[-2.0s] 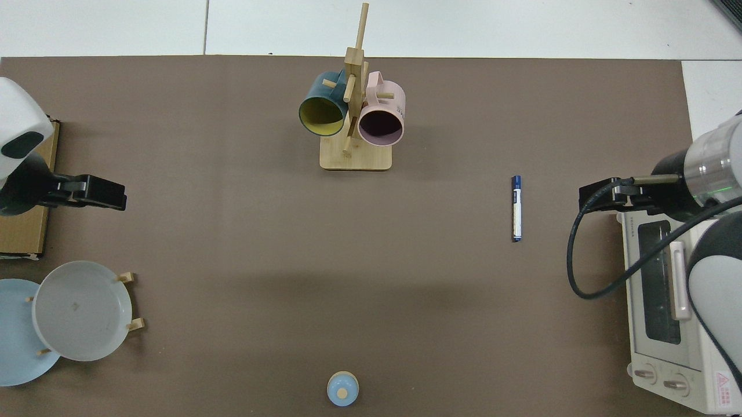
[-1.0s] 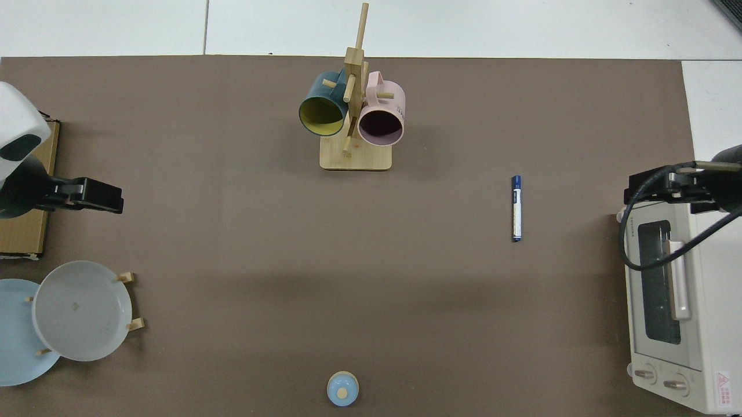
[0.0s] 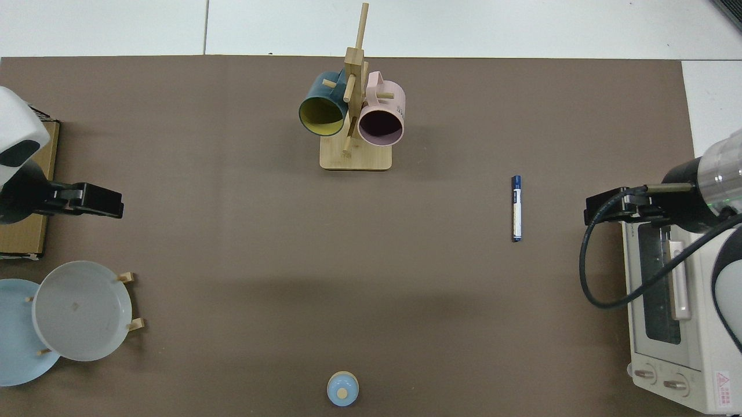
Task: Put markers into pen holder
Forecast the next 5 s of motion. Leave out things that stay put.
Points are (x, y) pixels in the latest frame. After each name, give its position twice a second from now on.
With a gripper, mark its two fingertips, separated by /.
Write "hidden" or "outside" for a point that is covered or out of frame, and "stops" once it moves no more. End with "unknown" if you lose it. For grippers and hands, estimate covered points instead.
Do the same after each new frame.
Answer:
blue and white marker: (517, 209) (517, 209) (517, 209) (517, 209) (517, 209) (517, 209) (517, 209) (511, 200) (502, 192) (490, 207) (459, 227)
robot's left gripper: (118, 211)/(54, 210) (119, 221)/(56, 219) (123, 227)/(60, 226) (126, 230)/(65, 229) (128, 232)/(67, 231) (128, 232)/(67, 231) (128, 232)/(67, 231) (127, 232)/(66, 231) (126, 229)/(64, 227) (142, 229)/(83, 214) (182, 229)/(130, 201)
robot's right gripper: (651, 222)/(589, 219) (623, 185)/(568, 181) (589, 177)/(540, 177) (567, 183)/(524, 183) (547, 195)/(508, 194) (534, 196)/(507, 194) (525, 195)/(512, 194) (517, 187)/(510, 187) (510, 174)/(502, 172) (499, 187)/(491, 185) (480, 207)/(472, 201)

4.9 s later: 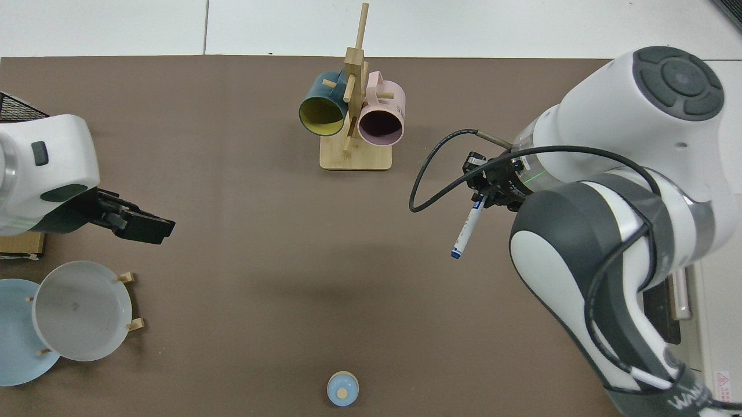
blue and white marker: (472, 222) (417, 241) (382, 239) (345, 241) (343, 234) (342, 235) (341, 235) (338, 234) (308, 226) (247, 214) (154, 205)
robot's left gripper: (170, 228)/(118, 202) (233, 244)/(188, 204) (263, 247)/(233, 192) (302, 265)/(276, 206) (323, 279)/(299, 221) (329, 273)/(314, 238) (318, 253)/(313, 242) (316, 255)/(311, 244) (285, 246)/(280, 235) (221, 230)/(216, 220) (113, 221)/(110, 210)
robot's right gripper: (485, 203)/(476, 198) (437, 228)/(430, 221) (402, 231)/(396, 222) (371, 236)/(367, 227) (370, 229)/(366, 219) (362, 230)/(359, 221) (360, 234)/(357, 224) (373, 245)/(351, 205) (467, 239)/(415, 209) (585, 208)/(523, 213) (616, 207)/(553, 208)

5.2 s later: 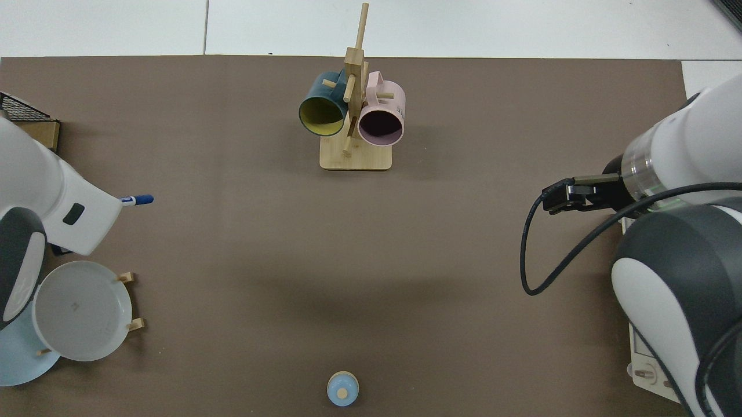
blue and white marker: (117, 203) (87, 199) hidden hidden hidden hidden hidden hidden hidden hidden hidden
robot's left gripper: (78, 217)/(74, 205) outside outside outside outside outside outside outside outside outside outside
robot's right gripper: (617, 208)/(554, 208) (620, 208)/(557, 207) (635, 207)/(572, 204) (649, 206)/(586, 201) (647, 206)/(584, 201) (647, 206)/(584, 201) (646, 206)/(584, 201) (647, 206)/(584, 201) stops

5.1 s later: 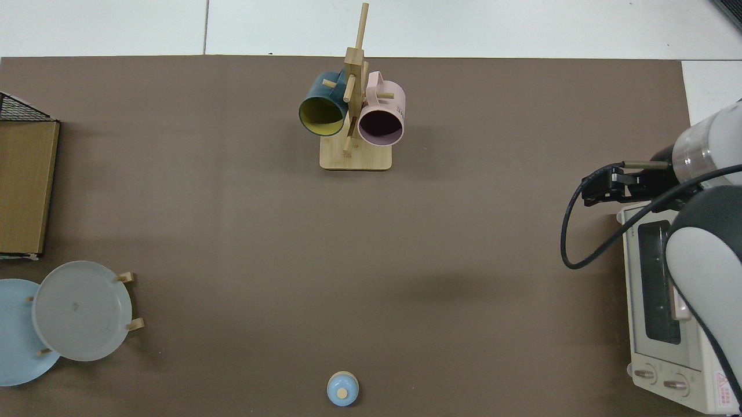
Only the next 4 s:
robot's left gripper: outside outside (82, 220)/(24, 189) (137, 212)/(72, 213) (140, 212)/(74, 214) (144, 217)/(76, 217) (134, 220)/(66, 220) (118, 219)/(49, 222) (118, 219)/(49, 222)

